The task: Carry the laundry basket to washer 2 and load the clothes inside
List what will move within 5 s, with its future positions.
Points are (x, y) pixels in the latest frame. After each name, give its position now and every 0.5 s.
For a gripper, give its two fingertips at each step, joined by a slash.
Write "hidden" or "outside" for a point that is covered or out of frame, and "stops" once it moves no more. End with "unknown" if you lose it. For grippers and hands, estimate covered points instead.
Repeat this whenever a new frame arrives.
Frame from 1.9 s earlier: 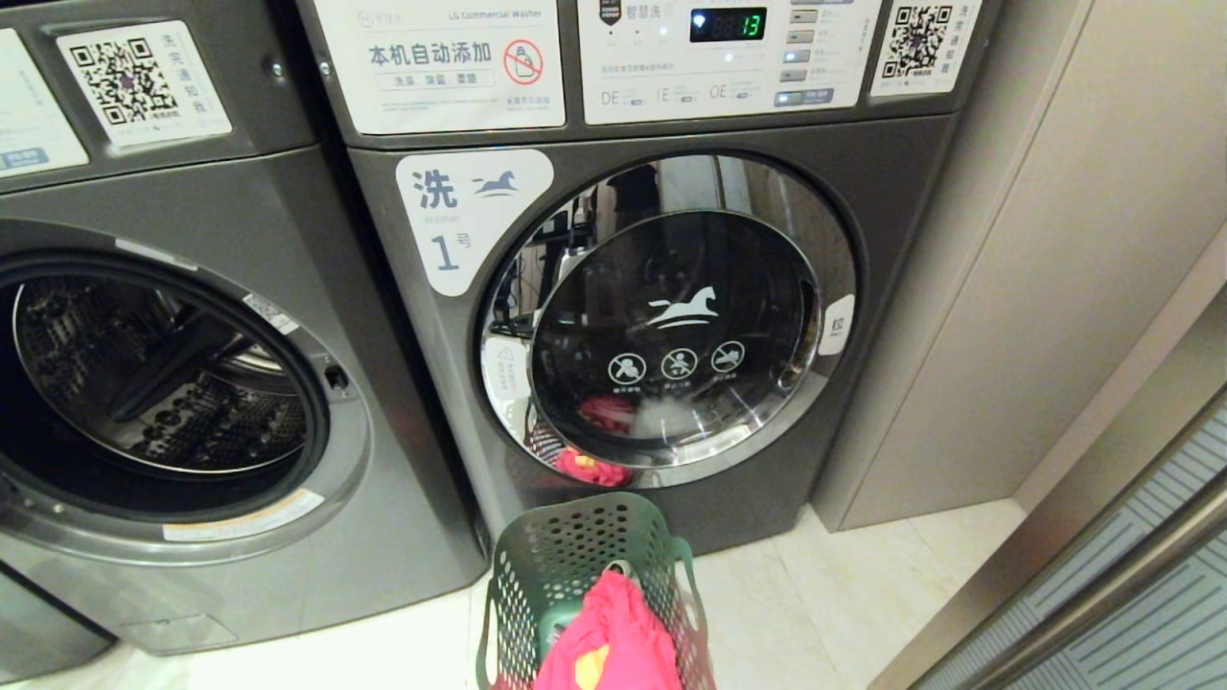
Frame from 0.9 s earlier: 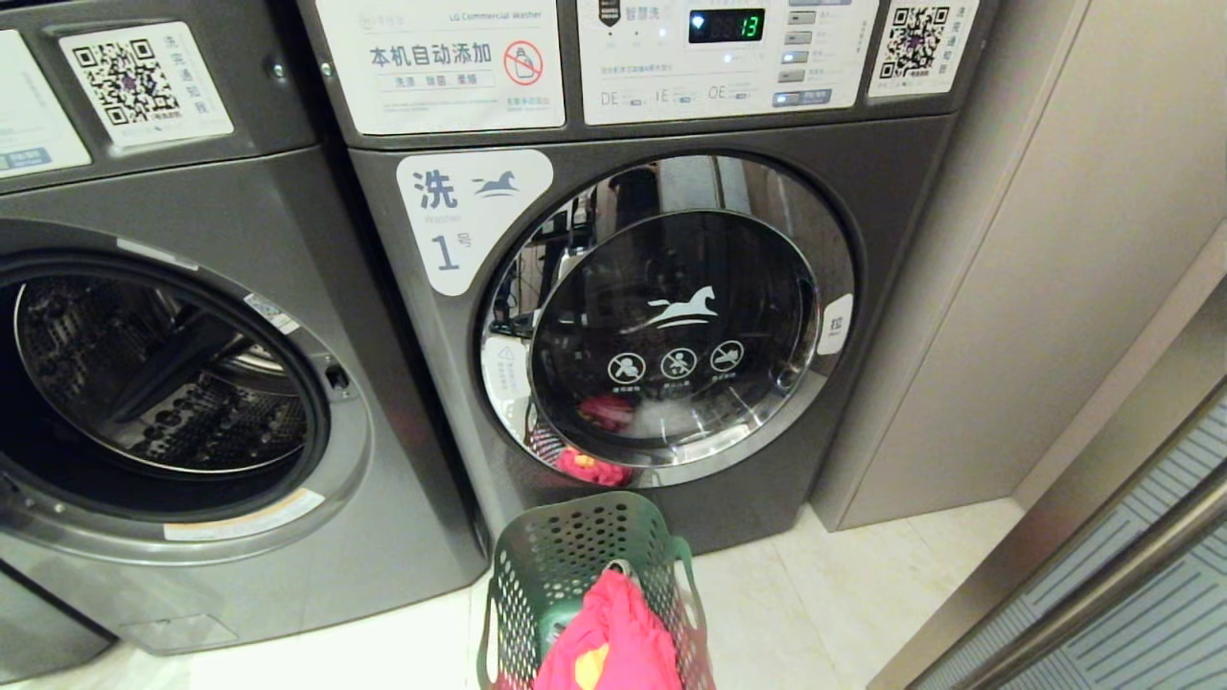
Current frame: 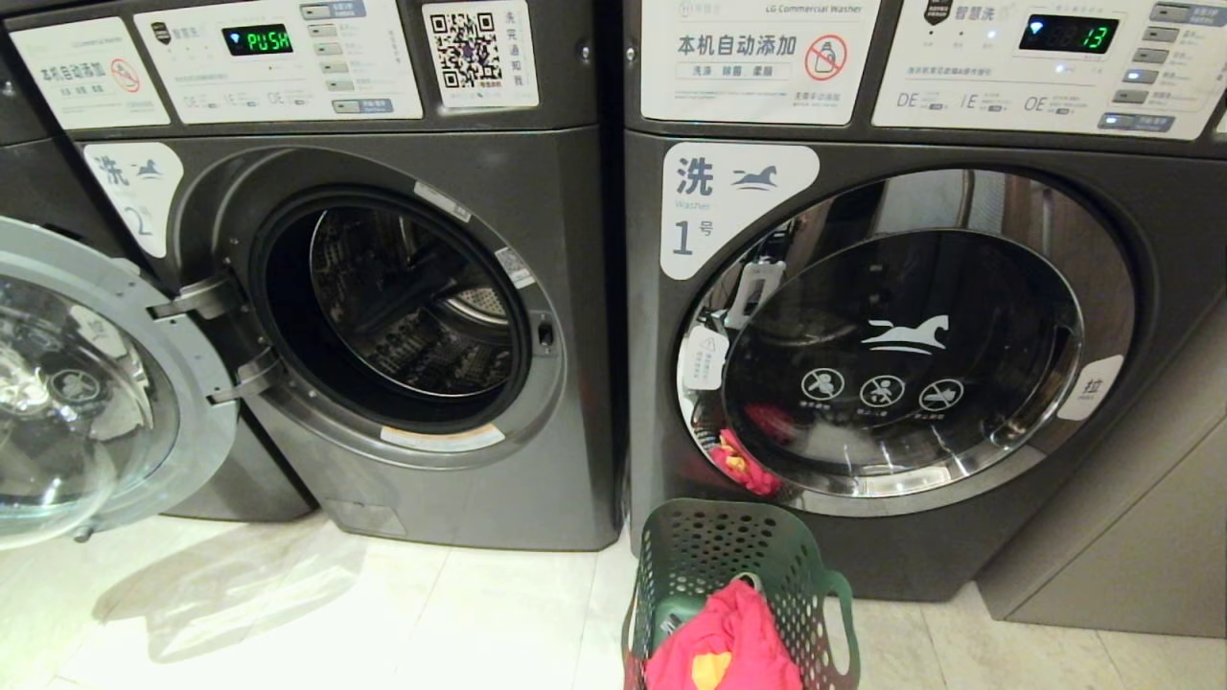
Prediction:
pink-red garment: (727, 644) (747, 644) (773, 643) (835, 640) (898, 638) (958, 639) (987, 643) (998, 655) (1007, 670) (1014, 665) (1020, 659)
yellow garment: (709, 671) (731, 671) (757, 671) (817, 670) (876, 669) (935, 668) (967, 674) (974, 678) hidden hidden hidden

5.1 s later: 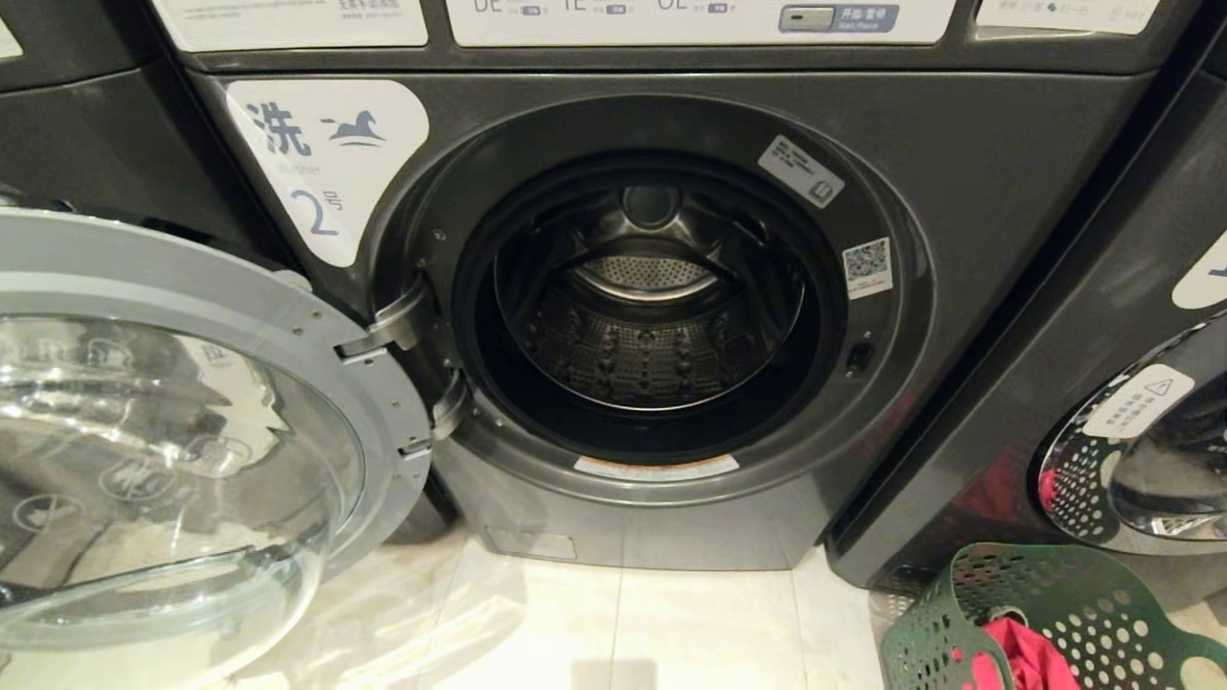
pink-red garment: (1022, 657) (1033, 647) (1053, 638) stops

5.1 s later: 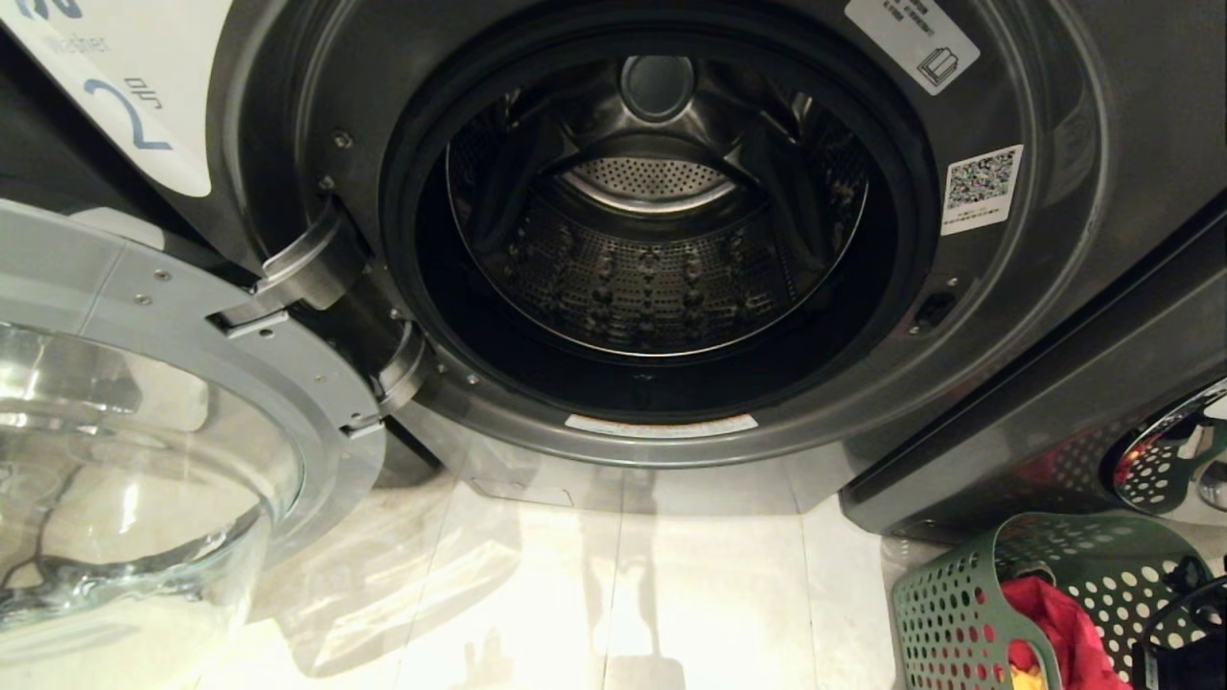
robot's right gripper: outside outside outside outside outside (1016, 679)/outside (1016, 687)/outside outside (1000, 687)/outside (977, 673)/(1048, 681) (991, 684)/(1030, 688)

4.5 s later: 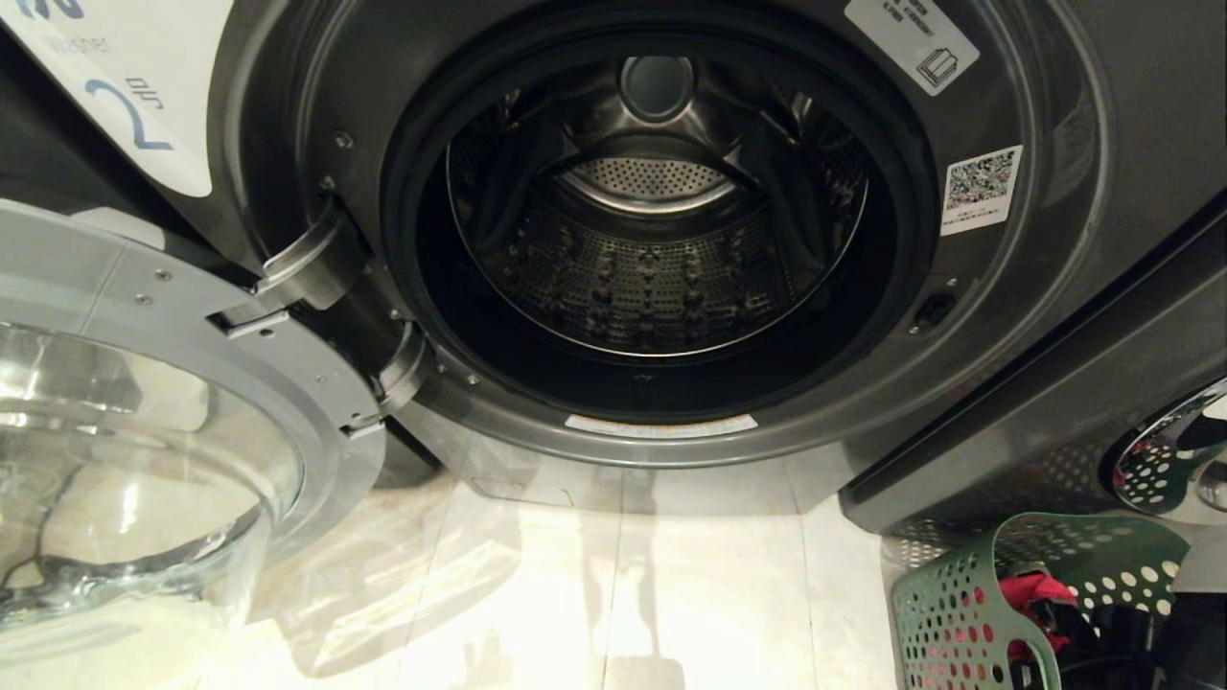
pink-red garment: (1037, 631) (1039, 634) (1041, 637) (1048, 643) (1068, 650) (1098, 645) (1126, 595) (1127, 585) (1073, 559) (984, 498) (882, 458)
yellow garment: (1022, 677) (1025, 679) (1027, 681) (1031, 682) hidden hidden (1131, 634) (1129, 652) (1069, 634) (960, 577) (837, 517)
robot's right gripper: (978, 672)/(1049, 680) (989, 683)/(1030, 688) outside outside outside outside outside outside (1225, 560)/outside (1065, 462)/(1081, 439) (871, 376)/(895, 358)

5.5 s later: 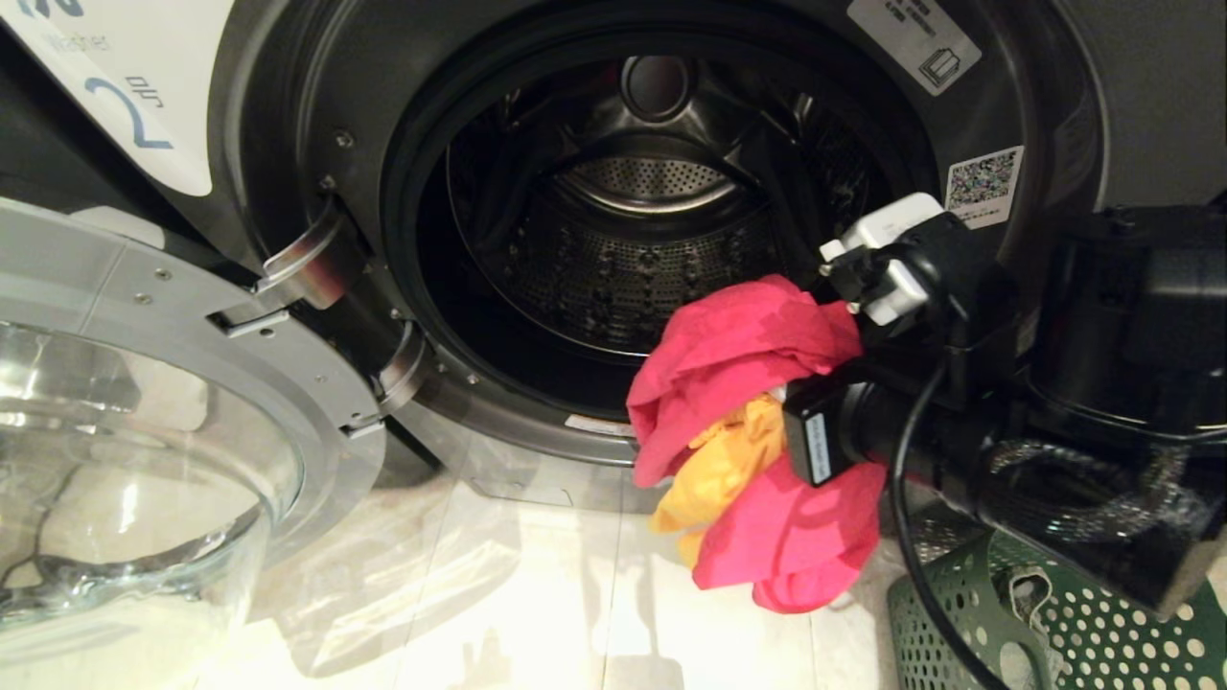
pink-red garment: (763, 437) (709, 395) (687, 346) (673, 334) (667, 345) (667, 345) (667, 345) (667, 345) (667, 345) (669, 346) (671, 360)
yellow garment: (721, 471) (685, 438) (687, 436) (688, 434) (687, 433) (684, 433) (684, 433) (684, 433) (682, 432) (679, 421) (656, 349)
robot's right gripper: (760, 357)/(786, 344) (703, 310)/(727, 303) (694, 225)/(713, 221) (678, 199)/(715, 189) (658, 242)/(726, 221) (669, 414)/(751, 382) (656, 463)/(746, 440) (643, 458)/(729, 440) (672, 451)/(706, 445) (691, 425)/(695, 424) (679, 305)/(684, 305)

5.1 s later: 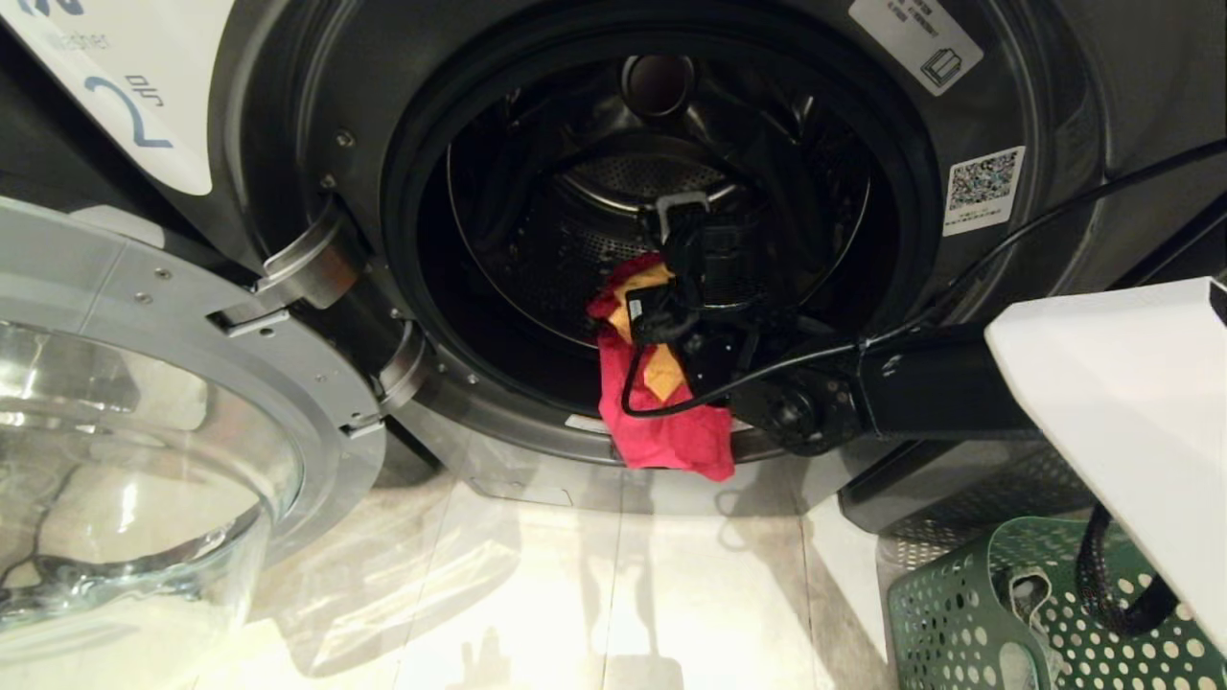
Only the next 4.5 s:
robot's right gripper: (669, 277)/(674, 276) (635, 246)/(665, 239) (626, 280)/(693, 266) (675, 421)/(769, 388) (920, 676)/(1042, 629) outside outside outside outside outside

